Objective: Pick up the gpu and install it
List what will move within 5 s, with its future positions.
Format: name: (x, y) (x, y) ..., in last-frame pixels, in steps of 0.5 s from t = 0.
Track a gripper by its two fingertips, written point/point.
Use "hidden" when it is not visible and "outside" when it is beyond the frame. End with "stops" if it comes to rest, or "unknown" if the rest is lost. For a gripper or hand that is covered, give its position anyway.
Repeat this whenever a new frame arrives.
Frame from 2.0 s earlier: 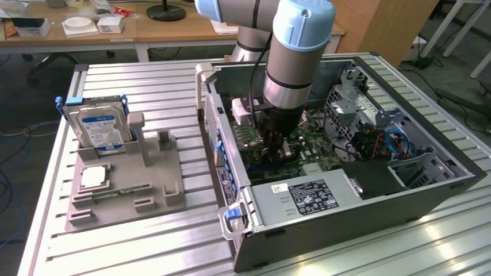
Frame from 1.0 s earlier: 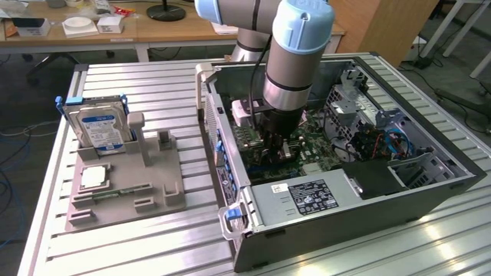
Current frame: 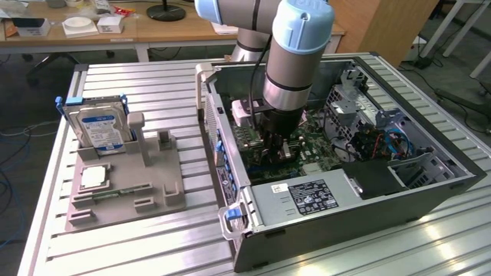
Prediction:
gripper: (267, 157)/(269, 164) (267, 157)/(269, 164) (267, 157)/(269, 164) (267, 157)/(269, 164) (266, 156)/(270, 165) (266, 153)/(271, 165) (268, 148)/(272, 160) (269, 142)/(274, 154) (270, 142)/(274, 152) (272, 147)/(272, 148) (272, 147)/(272, 147)

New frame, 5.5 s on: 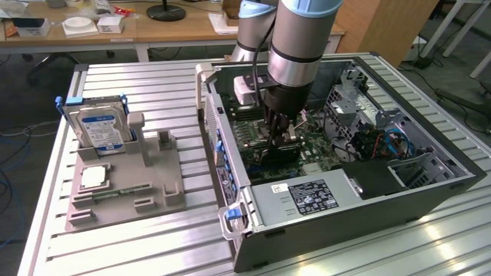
gripper: (272, 147)/(272, 147) (272, 147)/(272, 147) (271, 146)/(271, 147) (271, 144)/(271, 144) (266, 145)/(266, 145) (259, 146)/(259, 146) (253, 145)/(253, 145) (247, 143)/(247, 143) (240, 140)/(240, 140) (234, 138)/(234, 138) (234, 137)/(234, 137)

